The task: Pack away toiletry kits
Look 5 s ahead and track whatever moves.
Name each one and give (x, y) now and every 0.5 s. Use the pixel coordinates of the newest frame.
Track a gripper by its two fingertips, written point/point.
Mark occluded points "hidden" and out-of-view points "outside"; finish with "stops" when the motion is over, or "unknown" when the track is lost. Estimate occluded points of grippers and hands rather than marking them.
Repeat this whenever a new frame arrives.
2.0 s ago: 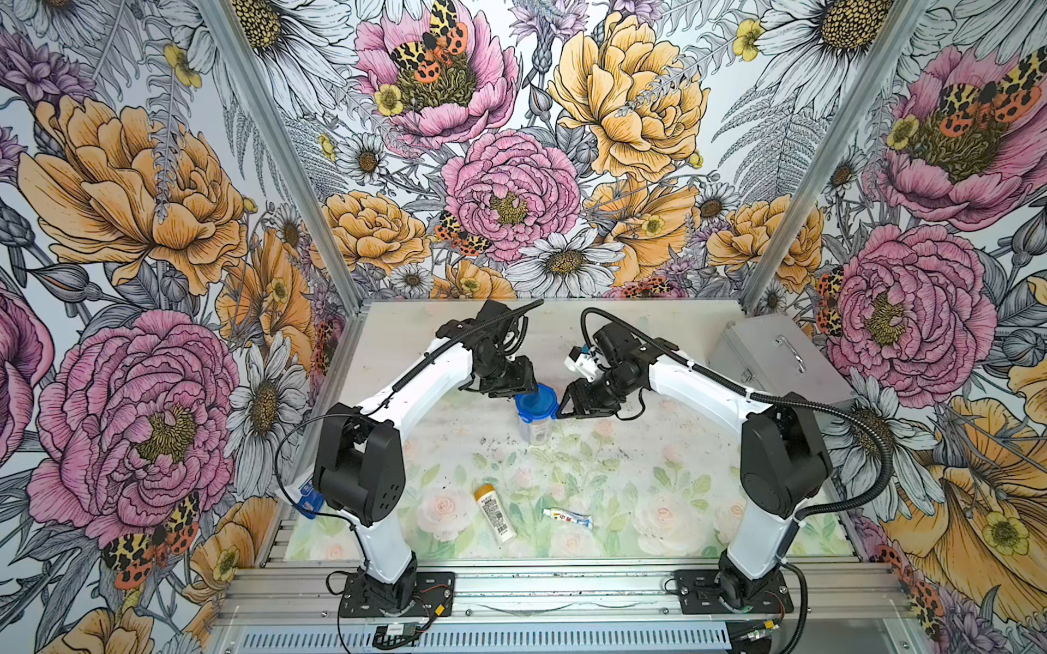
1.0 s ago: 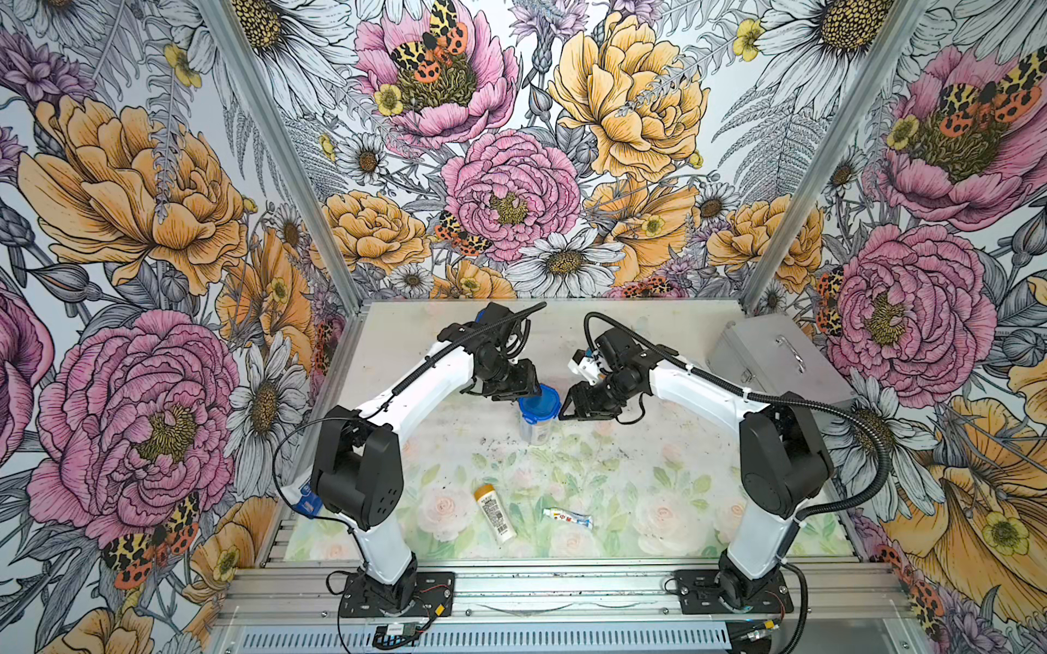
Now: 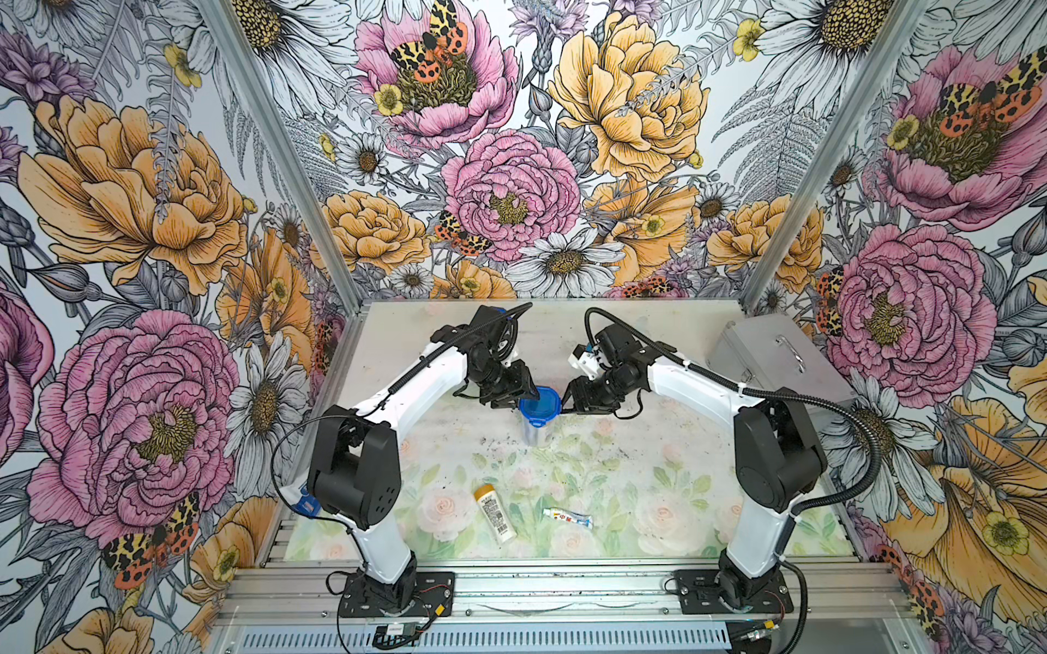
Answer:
clear container with blue lid: (538, 415) (538, 415) (538, 415) (538, 415) (538, 415) (538, 415) (538, 415) (538, 415) (537, 389) (537, 351) (537, 348)
robot's left gripper: (522, 405)/(540, 399) (517, 408)/(541, 398) (505, 399)/(545, 390) (519, 394)/(562, 397) (519, 400)/(562, 408) (522, 399)/(564, 407) (523, 398)/(564, 408) (524, 398)/(562, 409) (522, 370)/(559, 377) (523, 336)/(557, 339) (522, 331)/(560, 335)
robot's right gripper: (558, 411)/(575, 412) (560, 407)/(578, 409) (563, 404)/(585, 407) (585, 390)/(614, 395) (595, 387)/(625, 394) (607, 378)/(636, 386) (611, 375)/(641, 384) (612, 370)/(642, 379) (615, 363)/(645, 373) (624, 346)/(654, 359) (628, 346)/(659, 359)

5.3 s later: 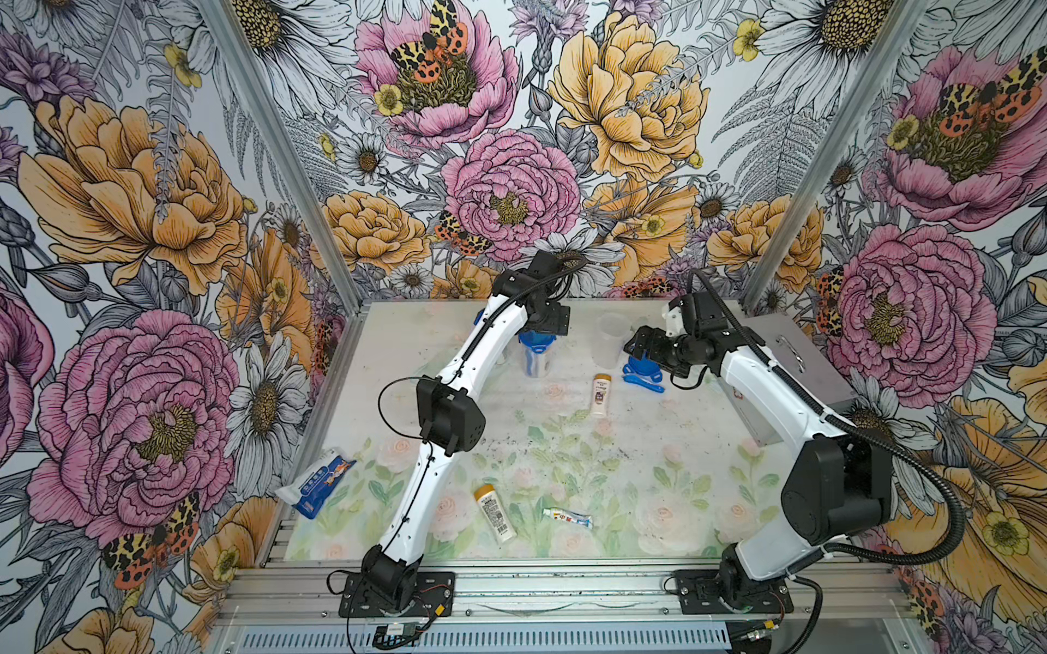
open clear container: (617, 347) (617, 347) (617, 347) (618, 347) (621, 348) (619, 358) (597, 396) (589, 407) (585, 411) (582, 415) (582, 420)
robot's left gripper: (523, 324)/(561, 328) (525, 321)/(563, 327) (545, 325)/(586, 337) (528, 357)/(571, 363) (520, 350)/(564, 352) (502, 360)/(545, 361) (486, 392)/(530, 389) (480, 408)/(524, 402) (471, 431)/(515, 422) (479, 469)/(524, 460) (478, 516)/(524, 502)
robot's right gripper: (626, 348)/(657, 361) (624, 335)/(653, 348) (616, 327)/(640, 339) (619, 329)/(629, 334) (621, 338)/(622, 339) (619, 349)/(621, 349) (595, 395)/(597, 394) (587, 411)/(594, 410) (581, 414)/(601, 410) (577, 402)/(605, 395) (586, 399)/(620, 387)

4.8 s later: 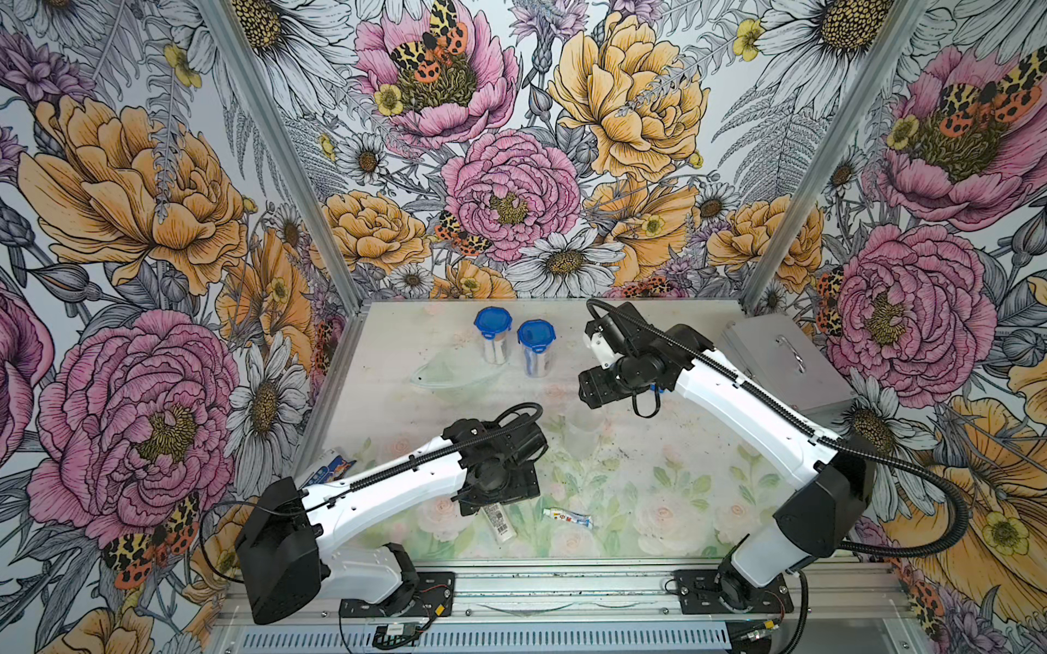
white bottle with yellow cap: (494, 512) (494, 512) (494, 512) (499, 513) hidden hidden hidden hidden (578, 392) (589, 394) (587, 409)
robot's left gripper: (481, 504)/(528, 491) (481, 519)/(521, 504) (490, 522)/(520, 509) (494, 524)/(515, 517) (504, 507)/(520, 503) (529, 446)/(545, 447) (548, 419)/(564, 423) (546, 413)/(567, 418) (505, 412)/(545, 412) (511, 413)/(550, 409) (537, 405)/(569, 403)
robot's right gripper: (582, 395)/(613, 385) (588, 397)/(623, 386) (591, 396)/(626, 387) (594, 386)/(629, 379) (593, 393)/(624, 390) (564, 408)/(588, 403) (549, 403)/(564, 402) (550, 399)/(555, 399) (570, 382)/(577, 380) (582, 385)/(589, 381) (579, 400)/(587, 394)

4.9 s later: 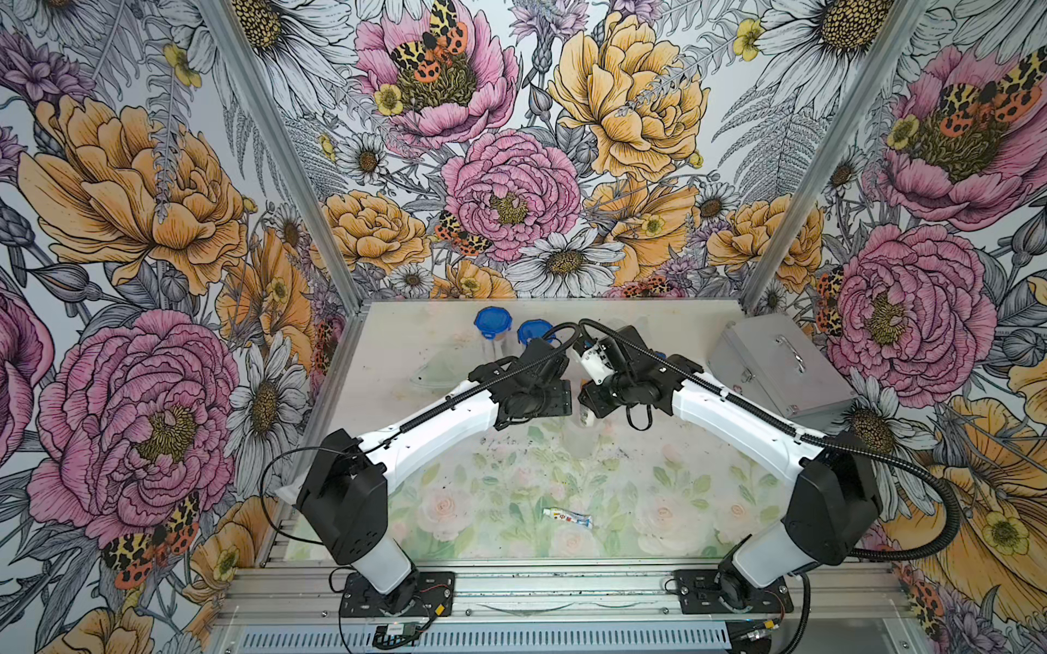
white bottle with yellow cap: (587, 407) (584, 424) stops
robot's left gripper: (536, 403)/(569, 401) (541, 416)/(569, 415) (543, 419)/(571, 419) (546, 415)/(573, 416) (544, 414)/(572, 414) (528, 395)/(556, 392) (523, 379)/(547, 374) (570, 363)/(599, 358) (593, 372)/(614, 369) (596, 381)/(604, 380) (585, 377)/(594, 379)
robot's right gripper: (580, 399)/(588, 394) (574, 400)/(587, 392) (609, 365)/(631, 367) (589, 387)/(612, 389) (595, 399)/(614, 399) (598, 400)/(609, 400) (601, 392)/(613, 391) (598, 393)/(609, 388) (590, 400)/(599, 395) (586, 400)/(595, 395) (604, 382)/(627, 378)

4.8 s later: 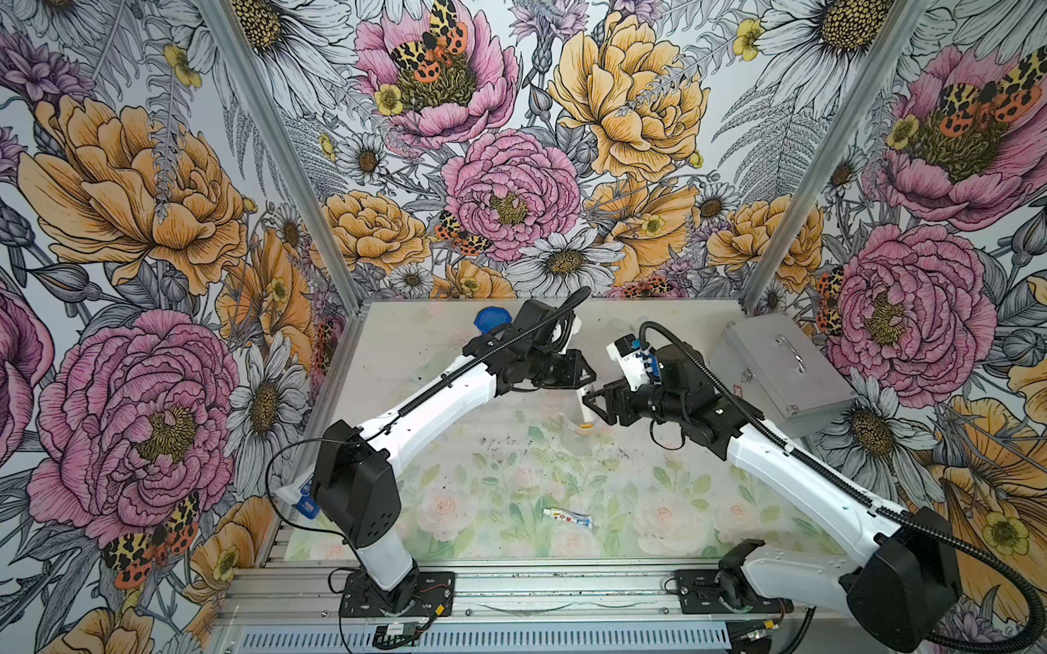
robot's left gripper: (586, 378)/(594, 377) (586, 379)/(595, 382) (584, 377)/(593, 381) (589, 381)/(598, 386) (588, 378)/(602, 385) (567, 381)/(590, 389) (556, 373)/(584, 378) stops
robot's right gripper: (585, 398)/(605, 389) (613, 379)/(637, 379) (620, 384)/(648, 390) (630, 381)/(657, 390) (629, 383)/(655, 390) (626, 377)/(653, 381) (631, 383)/(659, 384) (633, 389)/(660, 389) (623, 372)/(651, 373) (617, 382)/(643, 382) (626, 407)/(654, 407)

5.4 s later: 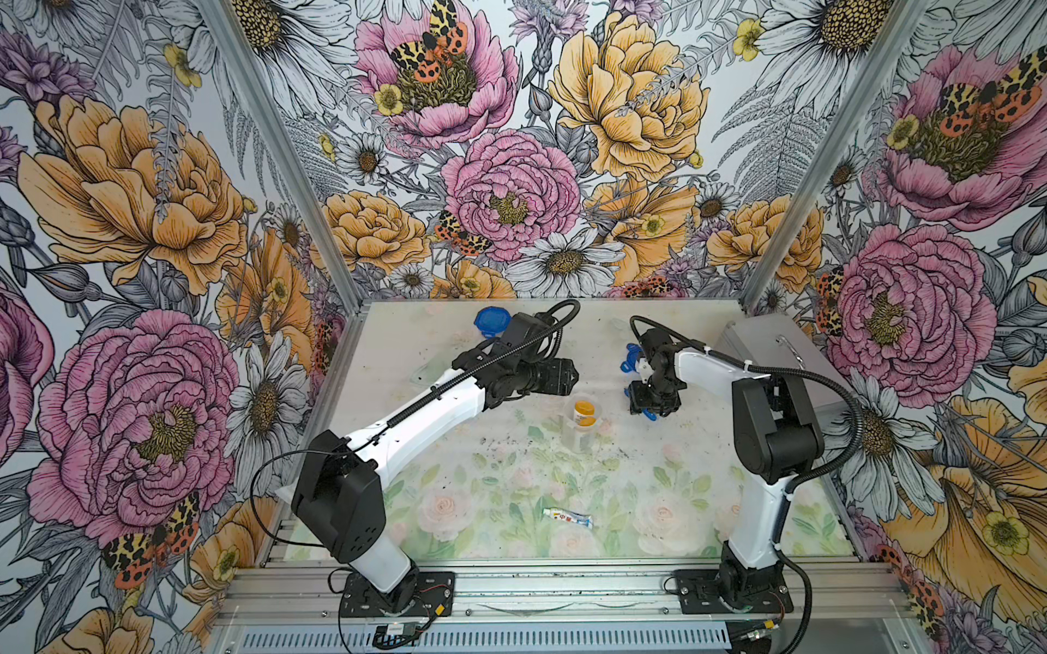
blue travel toothbrush: (643, 405) (638, 407) (622, 401) (604, 395) (596, 398) (590, 402) (584, 406) (579, 405) hidden hidden hidden
robot's left gripper: (549, 375)/(577, 377) (545, 380)/(573, 383) (539, 379)/(577, 376) (571, 371)/(602, 367) (587, 377)/(603, 374) (590, 385)/(595, 384) (584, 387)/(590, 387) (579, 388)/(586, 390) (583, 391)/(590, 394) (584, 395)/(599, 400) (567, 397)/(594, 407)
robot's right gripper: (632, 412)/(655, 411) (636, 414)/(643, 413) (627, 411)/(634, 409) (607, 406)/(613, 403) (590, 410)/(595, 407) (583, 404)/(588, 401) (582, 408)/(602, 399) (593, 410)/(615, 403) (600, 409)/(621, 403) (609, 398)/(631, 394) (622, 390)/(646, 387)

